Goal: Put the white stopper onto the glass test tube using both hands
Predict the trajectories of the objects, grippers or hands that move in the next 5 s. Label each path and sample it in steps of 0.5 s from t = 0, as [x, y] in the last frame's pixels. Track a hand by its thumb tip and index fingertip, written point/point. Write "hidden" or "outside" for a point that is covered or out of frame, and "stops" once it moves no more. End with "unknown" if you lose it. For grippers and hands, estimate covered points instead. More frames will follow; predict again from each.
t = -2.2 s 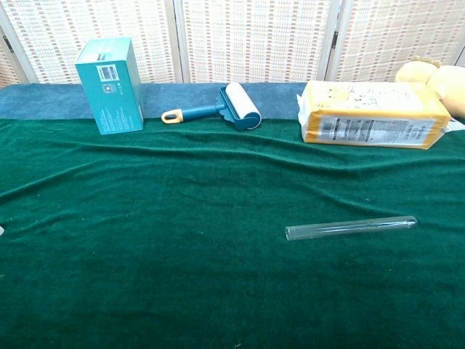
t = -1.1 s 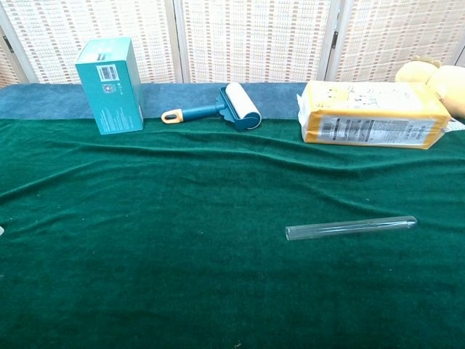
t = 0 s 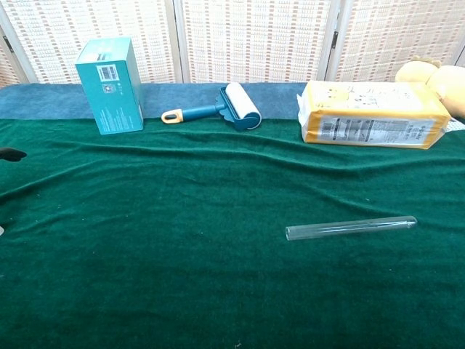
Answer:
white stopper: [1, 230] [1, 227] [1, 218] [1, 218] [1, 215] [1, 207] stops
left hand: [0, 218]/[26, 154] [0, 217]/[31, 149] [0, 210]/[32, 143] [0, 215]/[32, 152] [0, 212]/[31, 149] [0, 203]/[26, 139] [0, 195]/[21, 127] [0, 191]/[10, 139] [0, 197]/[2, 178] [0, 200]/[4, 191] [0, 200]/[4, 193]

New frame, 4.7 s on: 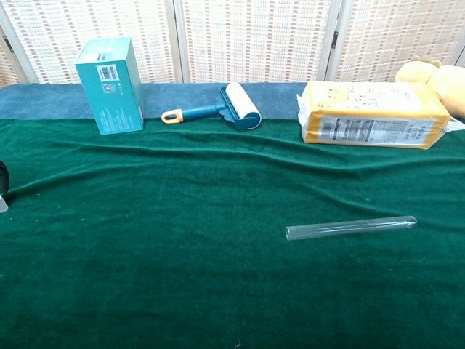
white stopper: [1, 204] [1, 204] [1, 204] [3, 201] [6, 173] [1, 176] [1, 180] [1, 185] [1, 189] [1, 177] [39, 115]
glass test tube: [351, 228] [351, 228] [351, 228] [351, 228] [351, 228] [351, 228] [351, 228] [351, 228] [349, 226] [344, 220] [301, 175]
left hand: [0, 201]/[4, 193] [0, 200]/[3, 193] [0, 200]/[1, 195] [0, 198]/[2, 192] [0, 172]/[4, 163] [0, 173]/[0, 164] [0, 177]/[0, 168] [0, 182]/[0, 173] [0, 186]/[0, 177] [0, 176]/[0, 167] [30, 116]/[36, 103]
right hand: outside outside outside outside outside [424, 230]/[389, 184] [370, 233]/[349, 204] [364, 236]/[348, 214] [360, 233]/[348, 221] [355, 225]/[344, 215] [315, 184]/[306, 169]

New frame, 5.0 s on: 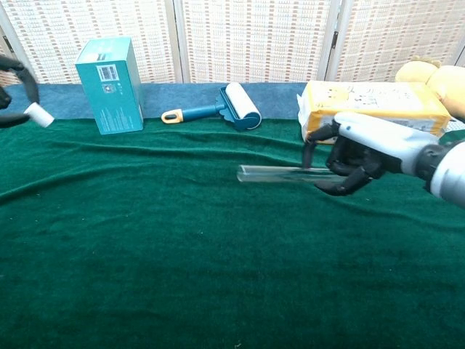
white stopper: [39, 115] [86, 79] [120, 69] [130, 67] [135, 73] [139, 75] [139, 75] [137, 81] [137, 82] [132, 91] [151, 124]
glass test tube: [301, 175] [255, 152] [217, 141] [206, 131] [203, 130] [199, 132] [197, 132] [195, 132] [190, 134] [190, 137] [214, 151]
left hand: [30, 116]/[36, 103] [75, 81]/[81, 66] [110, 71]/[114, 56] [120, 69]/[125, 54] [125, 75]/[129, 60] [129, 77]/[133, 62] [128, 79]/[132, 63] [127, 84]/[132, 69] [133, 90]/[137, 74] [129, 98]/[150, 55] [112, 110]/[137, 35]
right hand: [315, 184]/[306, 169] [268, 165]/[264, 153] [229, 158]/[226, 145] [218, 149]/[217, 138] [215, 149]/[213, 137] [211, 151]/[209, 140] [209, 151]/[207, 140] [207, 150]/[206, 140] [200, 151]/[199, 140] [199, 153]/[198, 142] [223, 162]/[221, 152]

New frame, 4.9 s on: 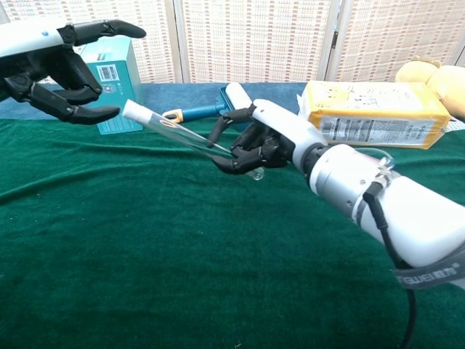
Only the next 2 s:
white stopper: [137, 112] [204, 173] [215, 192] [225, 208] [225, 208]
glass test tube: [201, 145] [263, 177] [273, 188] [281, 196] [281, 196]
left hand: [120, 110]/[146, 34] [81, 111]/[102, 38] [72, 119]/[93, 47] [65, 125]/[86, 55] outside
right hand: [211, 156]/[209, 146] [272, 185]/[269, 174] [285, 190]/[276, 177] [321, 185]/[300, 167] [418, 148]/[373, 111]

